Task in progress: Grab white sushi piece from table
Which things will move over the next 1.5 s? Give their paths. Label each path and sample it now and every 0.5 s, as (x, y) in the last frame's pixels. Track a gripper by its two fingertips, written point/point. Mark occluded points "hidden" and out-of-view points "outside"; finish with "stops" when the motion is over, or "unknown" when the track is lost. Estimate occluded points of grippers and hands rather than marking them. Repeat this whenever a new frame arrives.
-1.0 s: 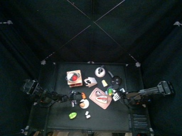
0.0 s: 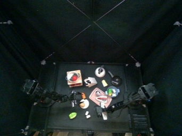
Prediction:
right gripper: (98, 116)/(97, 107) (94, 119)/(93, 110) (91, 121)/(90, 112) (91, 120)/(90, 112)

